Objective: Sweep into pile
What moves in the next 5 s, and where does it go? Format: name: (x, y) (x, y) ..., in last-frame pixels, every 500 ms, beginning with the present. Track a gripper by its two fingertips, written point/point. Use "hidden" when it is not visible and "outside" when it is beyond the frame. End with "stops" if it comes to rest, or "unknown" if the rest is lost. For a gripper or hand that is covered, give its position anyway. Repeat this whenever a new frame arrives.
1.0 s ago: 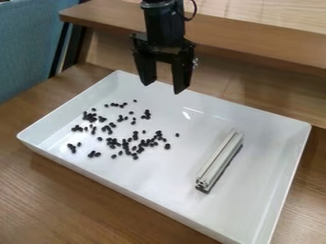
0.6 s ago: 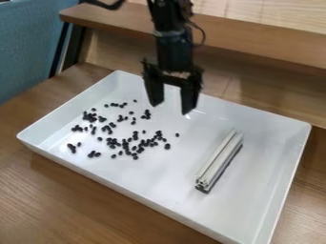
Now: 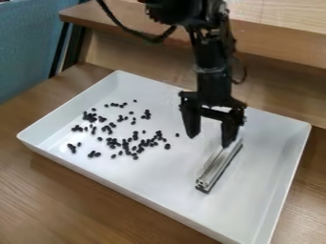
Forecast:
silver aluminum bar: (220, 160) (220, 160) (214, 157) (209, 162) (193, 169) (175, 151) (154, 138) (139, 132) (124, 127) (110, 124) (96, 120)
black beans: (119, 132) (119, 132) (119, 132) (119, 132) (119, 132) (118, 132) (115, 129) (109, 126) (103, 125) (97, 123) (92, 122)
black robot gripper: (194, 137)/(227, 146) (200, 152)/(234, 164) (206, 159)/(224, 168) (201, 162)/(217, 173) (187, 168)/(202, 180) (169, 151)/(183, 162) (148, 138)/(161, 148) (132, 130)/(146, 141) (118, 126)/(134, 136) (103, 122)/(123, 132) (89, 119)/(112, 128)

